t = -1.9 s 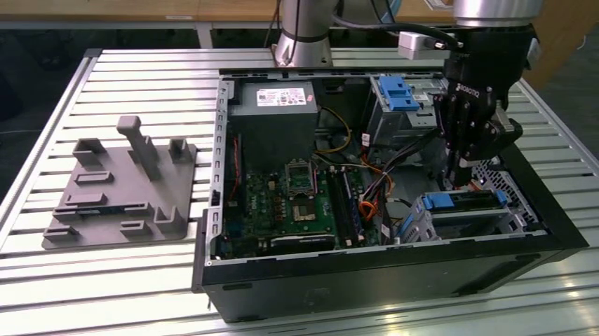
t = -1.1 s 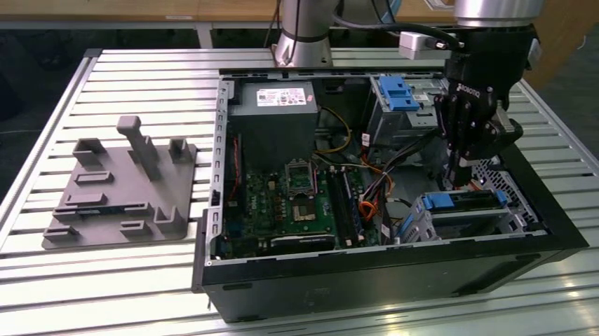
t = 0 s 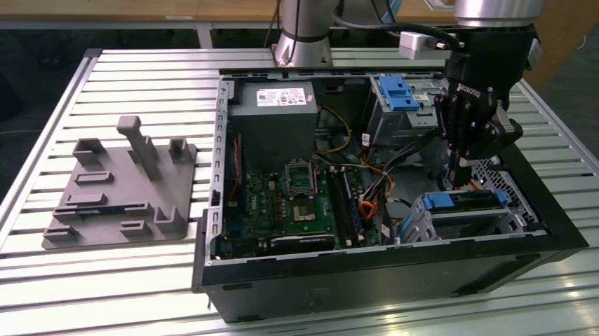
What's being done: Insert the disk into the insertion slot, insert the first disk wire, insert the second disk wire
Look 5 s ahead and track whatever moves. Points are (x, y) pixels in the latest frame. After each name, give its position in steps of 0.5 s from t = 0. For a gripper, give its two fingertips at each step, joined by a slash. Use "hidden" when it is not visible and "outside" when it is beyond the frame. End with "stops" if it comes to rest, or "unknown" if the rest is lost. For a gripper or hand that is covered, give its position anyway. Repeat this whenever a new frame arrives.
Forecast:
black disk cable connector: (455, 179) (456, 179) (452, 177) (444, 175) (442, 174) (442, 174) (444, 173) (446, 173) (449, 173) stops
gripper: (455, 179)/(457, 181) (457, 179)/(459, 181) (451, 175)/(453, 177) (445, 168)/(447, 170) (443, 166)/(444, 167) (443, 165)/(444, 167) (446, 166)/(447, 168) (448, 168)/(450, 170) (451, 170)/(453, 172) stops

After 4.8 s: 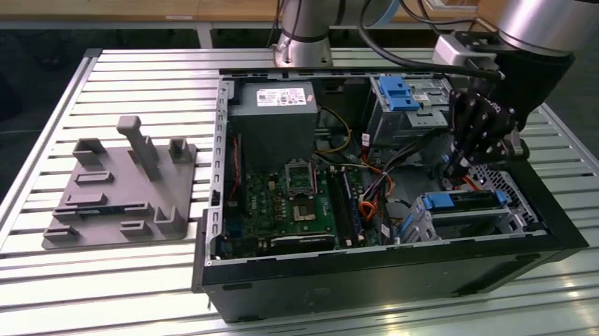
black disk cable connector: (451, 175) (453, 177) (456, 177) (459, 177) (462, 176) (464, 178) stops
gripper: (452, 172)/(454, 174) (454, 173)/(455, 175) (457, 173)/(459, 176) (460, 174)/(462, 176) (463, 176)/(465, 178) stops

